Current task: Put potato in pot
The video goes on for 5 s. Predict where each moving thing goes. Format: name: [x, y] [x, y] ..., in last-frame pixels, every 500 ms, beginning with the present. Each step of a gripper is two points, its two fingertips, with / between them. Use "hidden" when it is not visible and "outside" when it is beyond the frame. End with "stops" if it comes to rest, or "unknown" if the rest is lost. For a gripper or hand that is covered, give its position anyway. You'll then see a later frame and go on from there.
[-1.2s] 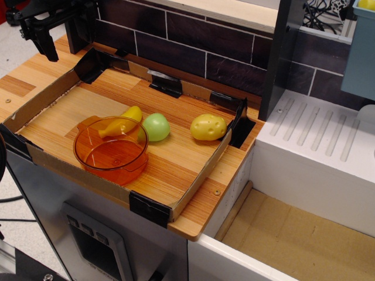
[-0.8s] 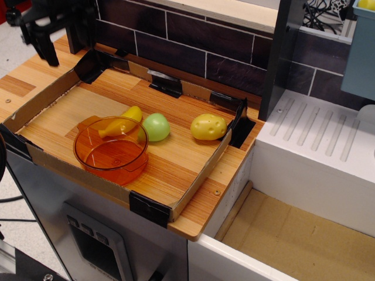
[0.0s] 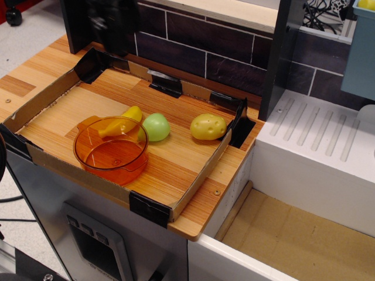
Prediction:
yellow toy potato: [209, 127] [209, 127] [209, 127] [209, 127] [210, 127] [202, 116] [152, 66] [120, 101] [112, 131] [114, 161] [112, 160]
black robot gripper: [118, 54]/[129, 32] [153, 87]/[161, 61] [179, 107]/[186, 80] [203, 129]/[209, 100] [207, 138]/[214, 112] [198, 133]/[206, 109] [144, 87]/[156, 64] [113, 121]/[129, 96] [105, 137]/[122, 110] [106, 121]/[123, 92] [105, 80]/[120, 54]

